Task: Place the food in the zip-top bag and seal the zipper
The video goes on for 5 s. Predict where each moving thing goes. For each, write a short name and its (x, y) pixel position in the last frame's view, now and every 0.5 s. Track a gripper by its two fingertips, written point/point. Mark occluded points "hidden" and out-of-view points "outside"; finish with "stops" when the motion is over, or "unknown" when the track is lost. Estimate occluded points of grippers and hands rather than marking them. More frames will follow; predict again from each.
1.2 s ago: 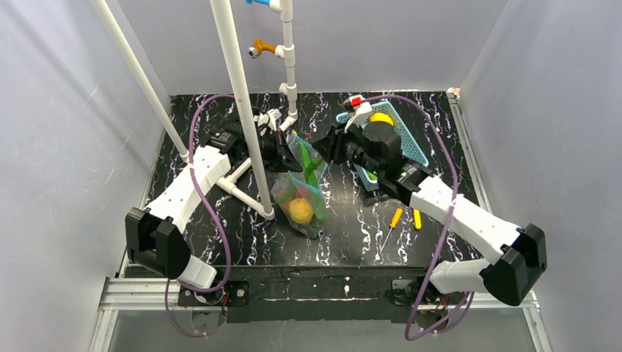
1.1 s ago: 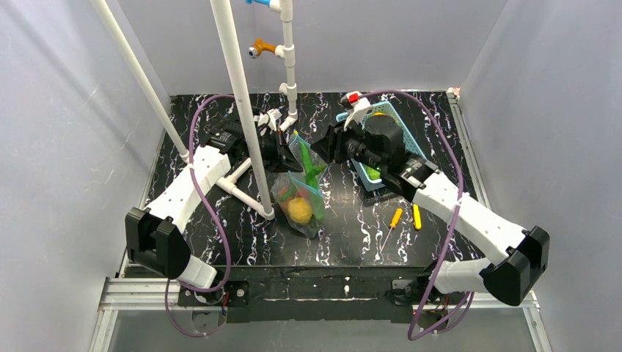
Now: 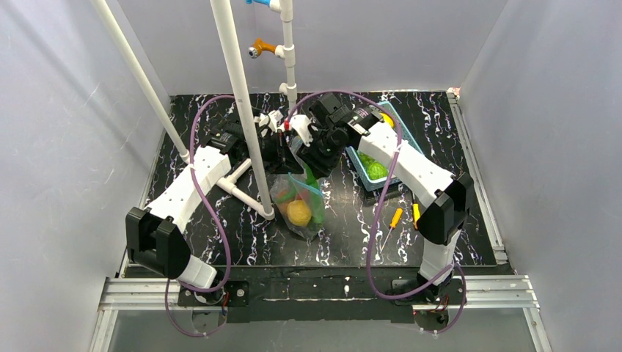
long green vegetable: (313, 190) (314, 192) (311, 188) (311, 200) (310, 202) (309, 205) stops
robot's right gripper: (314, 178)/(320, 166) (322, 178)/(324, 175) (312, 168)/(316, 164) (308, 180)/(314, 177) (296, 181)/(305, 179) (299, 199)/(308, 195) (302, 183)/(315, 178) (306, 194)/(308, 193) (302, 193)/(305, 192) (309, 197)/(314, 194) (300, 202)/(300, 202)

